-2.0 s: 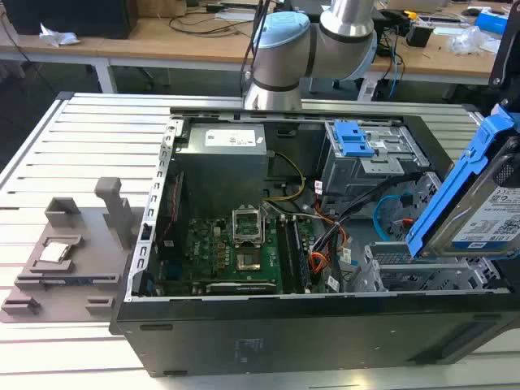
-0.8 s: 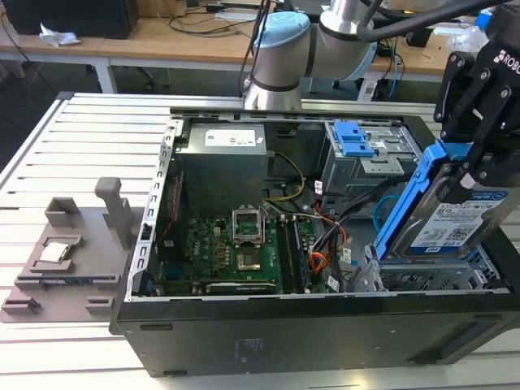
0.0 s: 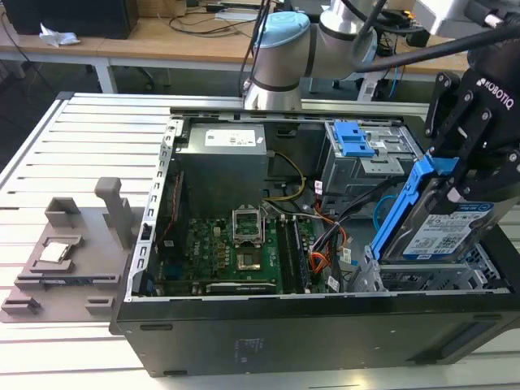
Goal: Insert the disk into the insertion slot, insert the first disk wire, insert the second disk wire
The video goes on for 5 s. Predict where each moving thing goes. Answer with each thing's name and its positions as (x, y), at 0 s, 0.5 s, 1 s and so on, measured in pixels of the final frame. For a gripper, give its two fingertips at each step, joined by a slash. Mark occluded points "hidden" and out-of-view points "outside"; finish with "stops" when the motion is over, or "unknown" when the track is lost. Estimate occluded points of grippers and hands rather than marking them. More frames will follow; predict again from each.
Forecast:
hard disk in blue caddy: (444, 214) (441, 218) (438, 223) (435, 227) (425, 242) (403, 275) stops
gripper: (427, 184)/(439, 204) (419, 196)/(430, 217) (416, 201)/(427, 222) (414, 204)/(424, 225) (414, 204)/(424, 225) (413, 202)/(426, 228) (418, 214)/(419, 216) (419, 215)/(419, 215) (427, 215)/(427, 215) (432, 219)/(432, 219) (431, 224)/(431, 225)

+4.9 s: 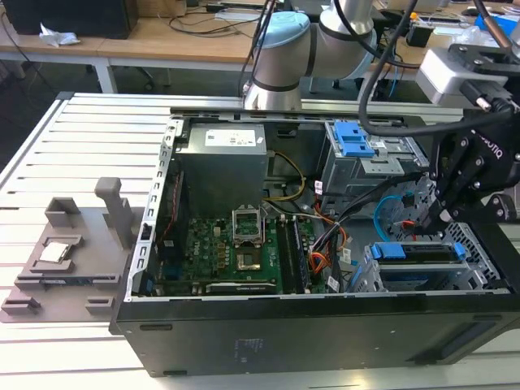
gripper: (431, 223)/(431, 224) (431, 226)/(431, 227) (431, 227)/(431, 227) (428, 222)/(433, 232) (426, 217)/(436, 237) (427, 216)/(436, 235) (427, 216)/(437, 236) (425, 218)/(434, 237) (420, 211)/(429, 229) (419, 214)/(427, 232) (419, 216)/(426, 233)

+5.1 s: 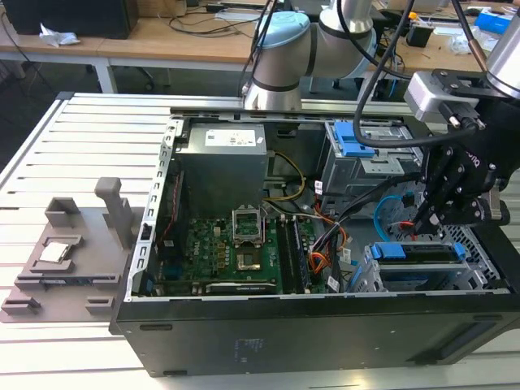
red-orange power wire with black connector: (416, 227) (418, 227) (424, 228) (425, 235) (425, 237) stops
gripper: (419, 218)/(425, 231) (421, 222)/(423, 227) (434, 223)/(437, 228) (437, 234)/(440, 240) (433, 234)/(436, 240) (431, 236)/(434, 242) (432, 236)/(435, 242) (434, 236)/(437, 241) (436, 239)/(438, 245) stops

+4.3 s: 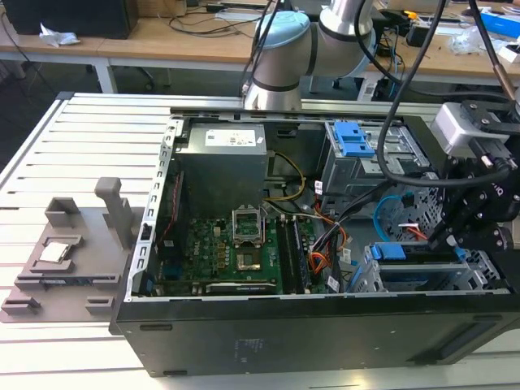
gripper: (436, 240)/(439, 246) (435, 242)/(437, 247) (434, 242)/(437, 249) (434, 235)/(441, 250) (446, 219)/(453, 235) (448, 215)/(456, 231) (451, 219)/(454, 225) (453, 221)/(453, 222) (452, 221)/(452, 222) (443, 221)/(443, 221) (434, 221)/(434, 221)

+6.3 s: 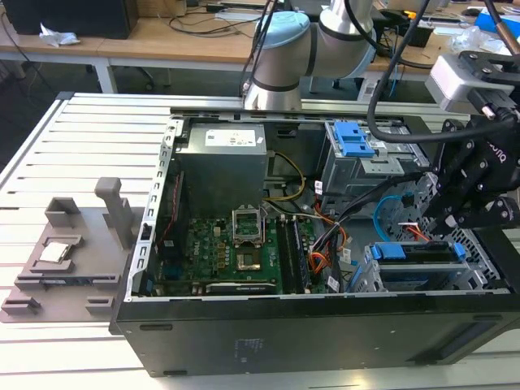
gripper: (432, 217)/(436, 226) (430, 214)/(438, 229) (428, 214)/(439, 229) (424, 204)/(434, 218) (421, 192)/(431, 205) (412, 185)/(422, 197) (403, 186)/(412, 199) (400, 190)/(410, 202) (401, 192)/(410, 204) (404, 197)/(407, 201) (405, 198)/(408, 202)

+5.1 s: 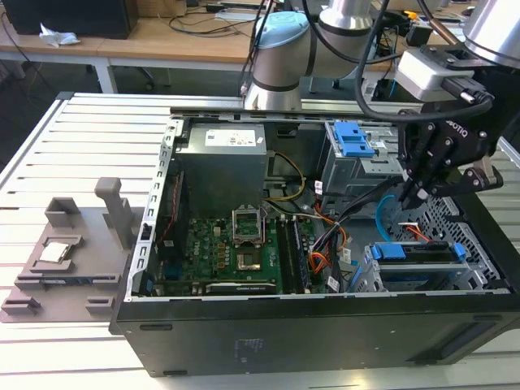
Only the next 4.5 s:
blue SATA data cable: (388, 213) (389, 215) (390, 217) (391, 218) (392, 217) (393, 217) (394, 219) (395, 221) (396, 223) (397, 225)
gripper: (405, 200)/(409, 203) (411, 211)/(415, 216) (411, 212)/(414, 216) (411, 212)/(414, 216) (411, 212)/(414, 216) (411, 211)/(414, 216) (412, 211)/(415, 216) (413, 213)/(415, 217) (413, 216)/(415, 220) (417, 226)/(420, 230)

